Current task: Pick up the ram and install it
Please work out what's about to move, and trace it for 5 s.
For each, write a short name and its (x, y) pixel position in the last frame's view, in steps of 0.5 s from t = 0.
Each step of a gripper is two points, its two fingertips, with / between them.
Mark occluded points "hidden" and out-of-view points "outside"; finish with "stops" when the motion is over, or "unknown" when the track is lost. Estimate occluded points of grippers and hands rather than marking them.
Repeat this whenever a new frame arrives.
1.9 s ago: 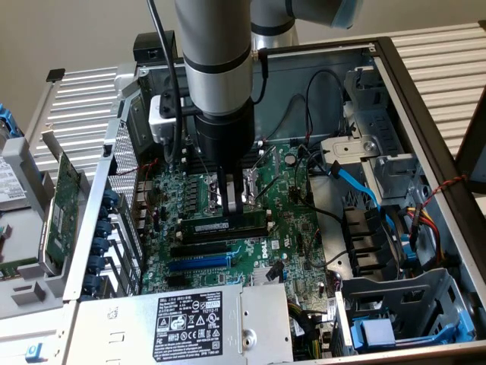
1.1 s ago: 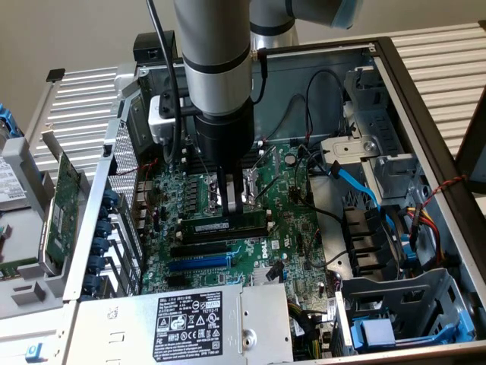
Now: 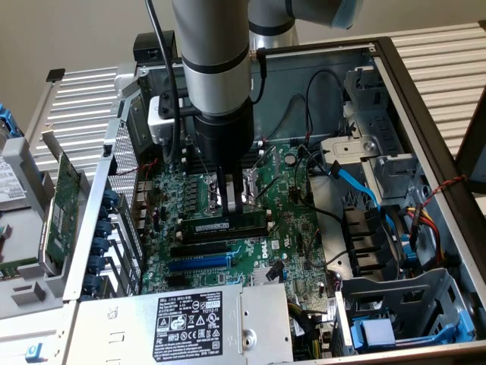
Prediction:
black robot gripper: (233, 220)/(232, 216) (233, 220)/(232, 216) (233, 220)/(232, 217) (233, 222)/(232, 216) (234, 224)/(232, 215) (234, 225)/(232, 213) (234, 223)/(231, 208) stops

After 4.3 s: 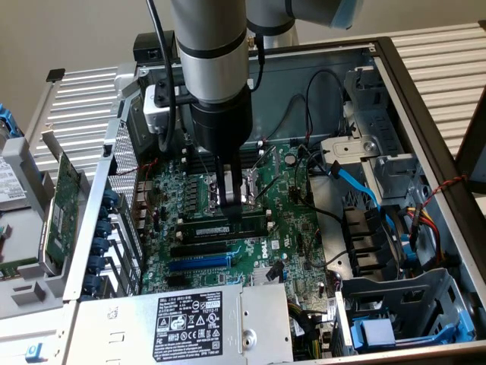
black robot gripper: (233, 219)/(231, 204) (232, 218)/(230, 205) (230, 217)/(229, 207) (229, 216)/(228, 209) (227, 215)/(227, 210) (226, 216)/(226, 212) (226, 217)/(226, 214) stops

